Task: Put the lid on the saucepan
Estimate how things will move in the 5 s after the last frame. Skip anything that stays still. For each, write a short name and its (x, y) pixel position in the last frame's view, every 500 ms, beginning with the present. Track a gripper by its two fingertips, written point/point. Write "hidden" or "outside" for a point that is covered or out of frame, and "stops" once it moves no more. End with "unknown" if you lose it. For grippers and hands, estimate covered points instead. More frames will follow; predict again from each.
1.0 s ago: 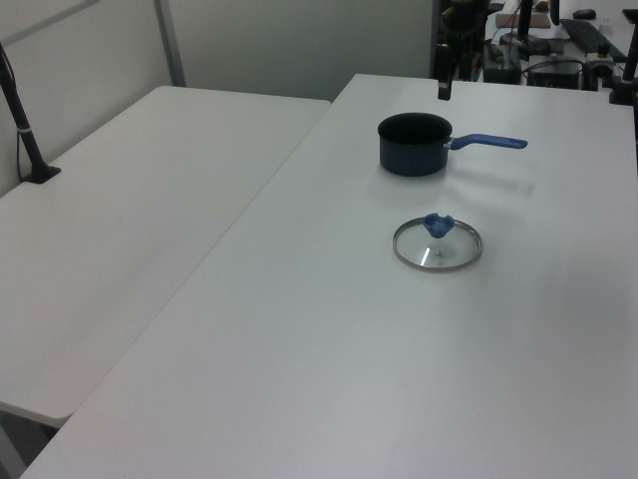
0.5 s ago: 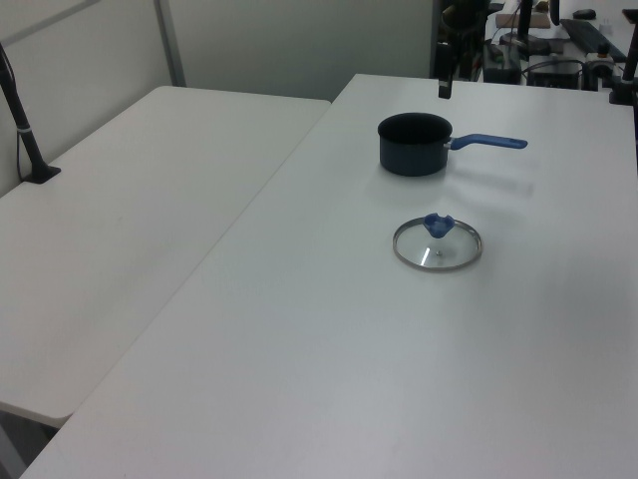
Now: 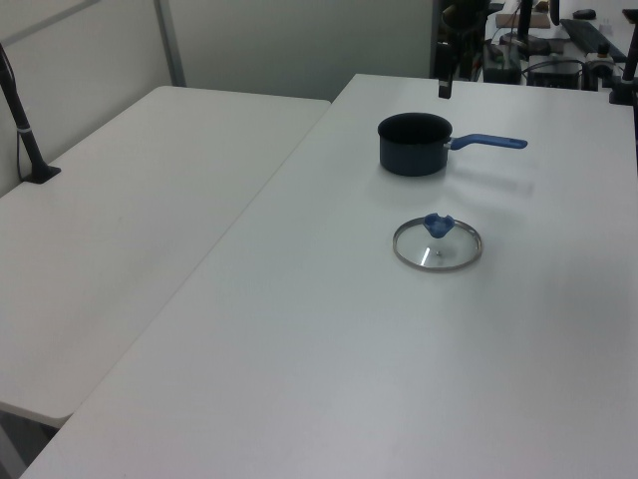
glass lid with blue knob: (438, 242) (438, 242) (438, 242) (438, 242) (438, 242) (437, 243) (440, 242) (423, 189) (416, 134) (424, 116) (411, 109)
gripper: (464, 79)/(445, 98) (465, 92)/(449, 112) (457, 144)/(448, 168) (452, 191)/(446, 218) (440, 209)/(434, 234) (439, 220)/(434, 242) (440, 223)/(436, 240) (430, 174)/(422, 189) (422, 113)/(411, 126) (432, 97)/(421, 109) (420, 91)/(408, 102)

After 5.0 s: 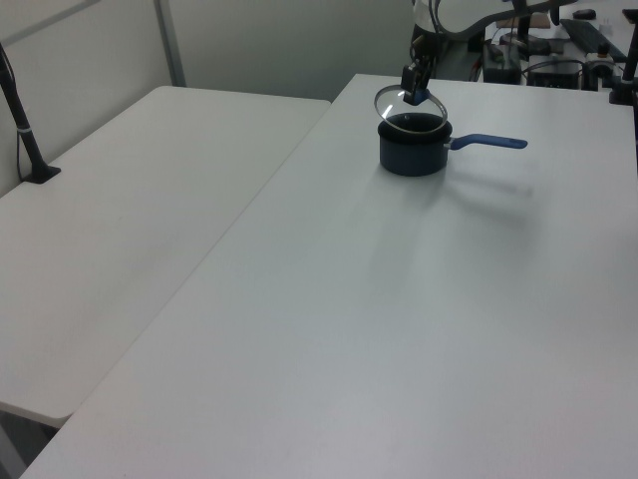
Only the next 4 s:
glass lid with blue knob: (411, 109) (410, 114) (410, 116) (411, 117) (413, 119) (414, 124) stops
gripper: (420, 91)/(408, 103) (419, 96)/(407, 107) (420, 100)/(408, 111) (420, 100)/(408, 111) (423, 103)/(411, 114) (425, 105)/(411, 118) (425, 101)/(407, 118) (437, 74)/(420, 92) (467, 66)/(451, 85)

